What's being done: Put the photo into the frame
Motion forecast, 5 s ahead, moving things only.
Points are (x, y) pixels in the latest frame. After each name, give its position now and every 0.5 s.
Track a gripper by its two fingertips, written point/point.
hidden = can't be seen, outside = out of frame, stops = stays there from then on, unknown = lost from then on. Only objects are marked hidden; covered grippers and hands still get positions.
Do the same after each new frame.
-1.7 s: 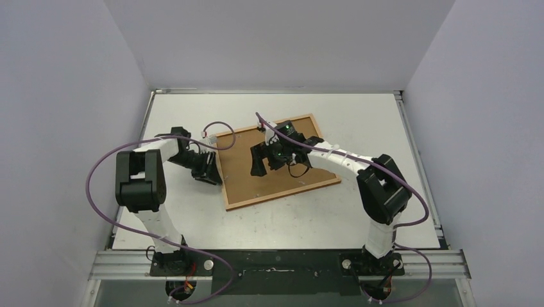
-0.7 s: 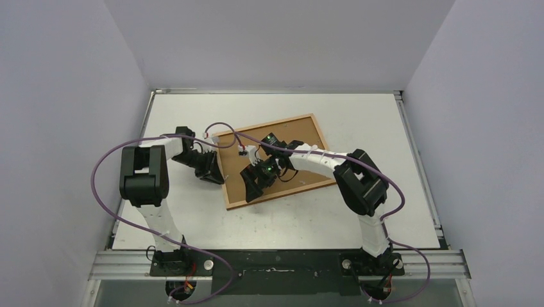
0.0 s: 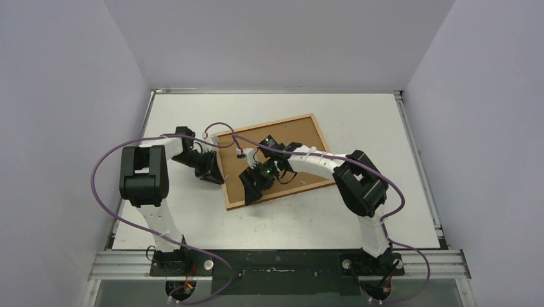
robot's left gripper: (222, 182)/(224, 181) (222, 182)/(224, 181) (222, 182)/(224, 181) (222, 178)/(224, 177) (223, 168)/(224, 168) (214, 171)/(221, 171) (218, 181)/(224, 182) (222, 174)/(226, 174) (224, 147)/(228, 148) (213, 137)/(220, 137) (208, 151)/(214, 151)
robot's right gripper: (246, 205)/(256, 193) (248, 207)/(258, 196) (248, 208)/(258, 196) (244, 208)/(254, 196) (238, 210)/(249, 200) (275, 155)/(294, 151) (326, 166)/(349, 169) (317, 184)/(337, 189) (284, 221)/(306, 220) (251, 197)/(273, 196) (232, 167)/(252, 166)

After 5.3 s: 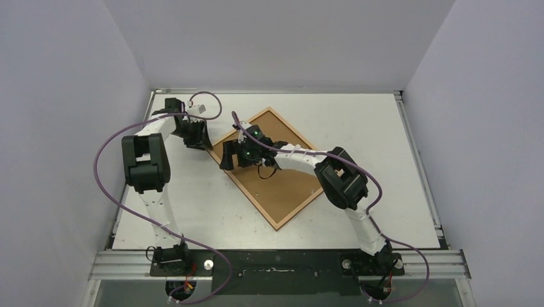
robot's right gripper: (220, 167)/(238, 162) (213, 165)/(230, 158) (210, 166)/(226, 159) (208, 170)/(223, 163) (211, 167)/(226, 160) (212, 166)/(227, 160) (214, 168)/(228, 163) (212, 170)/(227, 164) (211, 172)/(226, 166) (215, 162)/(230, 158) (214, 159)/(228, 155)

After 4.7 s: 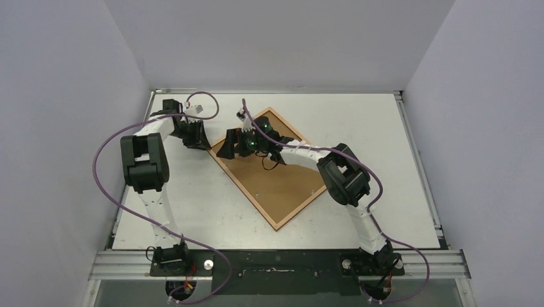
wooden picture frame: (274, 165) (274, 165) (274, 165) (274, 165) (274, 165) (274, 165) (274, 165) (275, 165) (276, 165) (278, 169) (277, 179)
robot's left gripper: (207, 148)/(211, 148) (207, 148)/(211, 148) (208, 149)/(215, 147) (212, 160)/(217, 159) (212, 158)/(216, 158) (213, 159)/(216, 159) (206, 152)/(211, 152) (215, 160)/(219, 159) (215, 160)/(220, 159) (220, 157)/(224, 156) (231, 146)/(235, 146)
robot's right gripper: (217, 155)/(231, 151) (214, 165)/(228, 161) (233, 171)/(249, 166) (244, 191)/(260, 187) (242, 195)/(258, 191) (243, 196)/(259, 193) (241, 197)/(257, 193) (239, 197)/(254, 193) (239, 199)/(253, 194) (236, 201)/(249, 196) (222, 199)/(235, 194)

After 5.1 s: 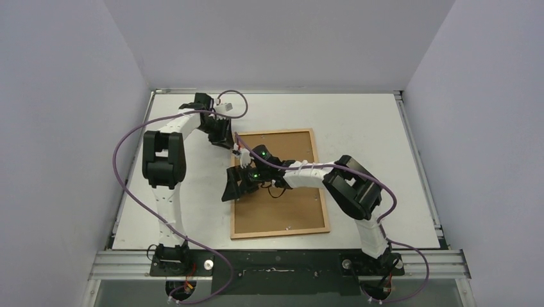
robot's left gripper: (230, 147)/(234, 147) (227, 167)/(230, 166) (230, 175)/(232, 174) (231, 175)/(232, 175) (231, 175)/(232, 175) (231, 175)/(232, 175) (231, 175)/(232, 175) (231, 175)/(232, 175) (231, 175)/(232, 175) (230, 174)/(233, 174) (218, 177)/(221, 177)
robot's right gripper: (223, 199)/(236, 193) (231, 191)/(244, 186) (227, 199)/(239, 193) (225, 204)/(236, 197) (224, 205)/(235, 197) (225, 205)/(234, 197) (223, 204)/(233, 195) (222, 204)/(233, 195) (222, 204)/(233, 196) (224, 195)/(236, 187) (296, 130)/(317, 133)

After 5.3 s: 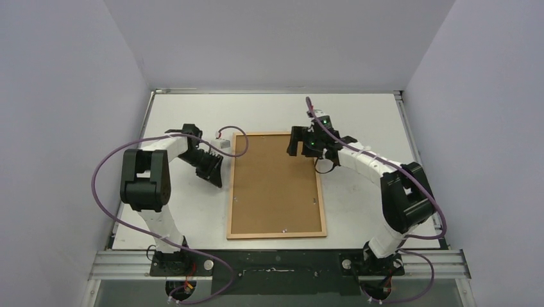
robot's left gripper: (219, 185)/(222, 186) (229, 186)/(231, 186) (230, 186)/(231, 186) (230, 186)/(231, 186) (231, 186)/(231, 186) (231, 186)/(231, 186) (230, 186)/(231, 186) (230, 187)/(231, 187) stops
robot's right gripper: (288, 151)/(310, 152) (242, 183)/(254, 169) (235, 207)/(242, 192) (230, 212)/(236, 198) (227, 210)/(234, 195) (228, 211)/(234, 197) (227, 211)/(233, 198) (226, 211)/(232, 200) (227, 213)/(232, 202) (224, 212)/(231, 203) (221, 212)/(231, 202)

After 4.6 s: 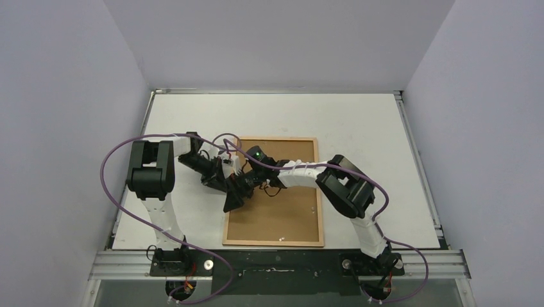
wooden picture frame: (275, 191) (276, 192) (276, 192) (277, 192) (278, 192) (278, 191) (275, 188) (259, 193) (256, 198) stops
robot's left gripper: (230, 190)/(230, 190) (230, 189)/(230, 189) (224, 184)/(224, 184) (230, 189)/(231, 189) (228, 172)/(232, 171) (233, 179)/(237, 179) (234, 168)/(237, 168) (233, 154)/(235, 155) (239, 158)/(242, 159) (248, 144)/(251, 144) (251, 150)/(253, 150)
robot's right gripper: (224, 213)/(230, 204) (221, 210)/(232, 200) (250, 180)/(268, 172) (306, 154)/(327, 157) (295, 126)/(317, 126) (292, 130)/(312, 128) (299, 139)/(319, 139) (301, 178)/(321, 179) (301, 155)/(323, 156) (262, 152)/(281, 153) (249, 152)/(267, 152)

